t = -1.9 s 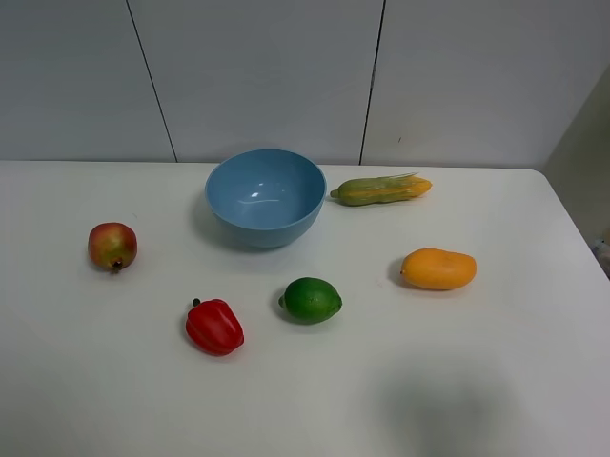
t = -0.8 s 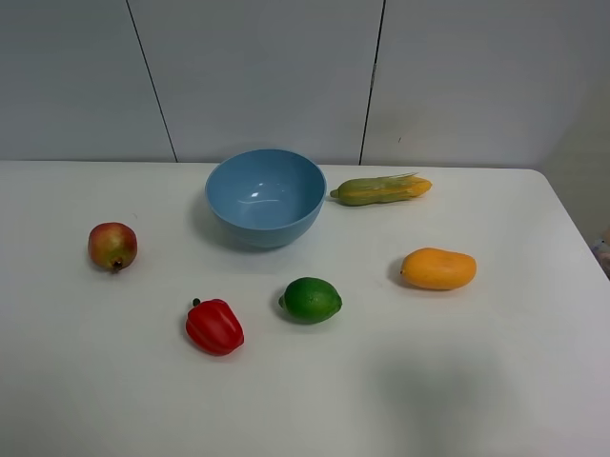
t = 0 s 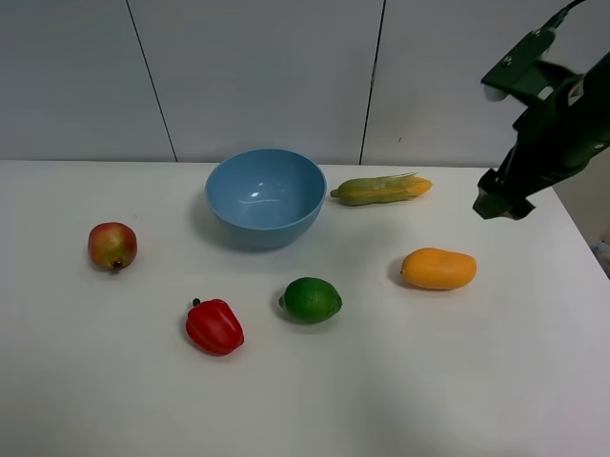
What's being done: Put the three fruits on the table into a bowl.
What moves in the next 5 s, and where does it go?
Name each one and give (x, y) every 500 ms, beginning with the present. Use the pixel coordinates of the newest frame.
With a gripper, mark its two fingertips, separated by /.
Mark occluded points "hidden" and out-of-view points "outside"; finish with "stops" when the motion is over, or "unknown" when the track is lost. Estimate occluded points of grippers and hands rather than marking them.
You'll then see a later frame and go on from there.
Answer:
orange mango: (438, 268) (438, 268) (439, 270) (448, 276) (416, 180) (318, 175) (262, 191) (259, 204) stops
right gripper: (479, 212)/(487, 181) (442, 259)/(445, 230) (417, 290)/(421, 260) (412, 290)/(422, 262) (379, 182)/(389, 157) (284, 177)/(293, 154) (228, 176)/(233, 151) (226, 193)/(223, 161) (229, 230)/(217, 190) (273, 300)/(265, 269) (278, 309)/(277, 279)

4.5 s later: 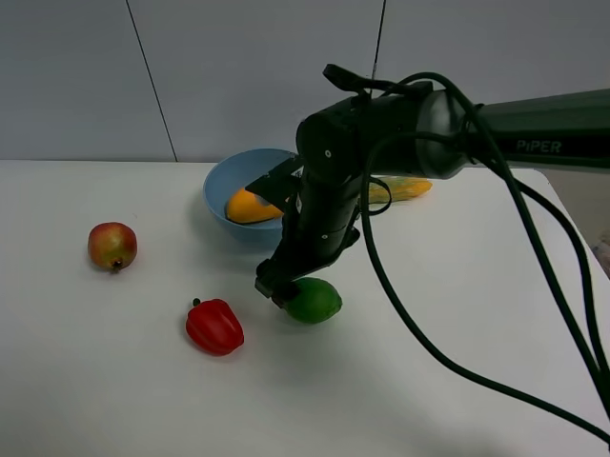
green lime: (311, 300) (311, 299) (312, 299) (301, 267) (282, 214) (270, 193) (274, 207) (275, 215) stops
right gripper: (274, 303)/(267, 272) (278, 309)/(278, 280) (282, 315)/(289, 287) (274, 282)/(281, 256) (258, 224)/(264, 201) (247, 197)/(253, 176) outside outside outside outside outside

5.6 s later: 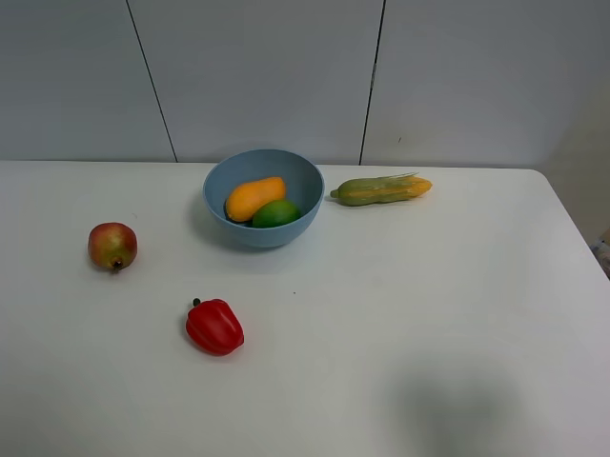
red-green pomegranate: (112, 246) (112, 246) (112, 246) (112, 246) (112, 246) (112, 246) (112, 246) (113, 216) (114, 166) (163, 181) (212, 197)
left gripper: outside outside (42, 227)/(40, 206) (115, 227)/(113, 199) (135, 235)/(133, 208) (139, 233)/(136, 205) (144, 242)/(141, 215) (144, 221)/(142, 196) (142, 172)/(140, 149) (193, 174)/(195, 149) (244, 175)/(250, 149)

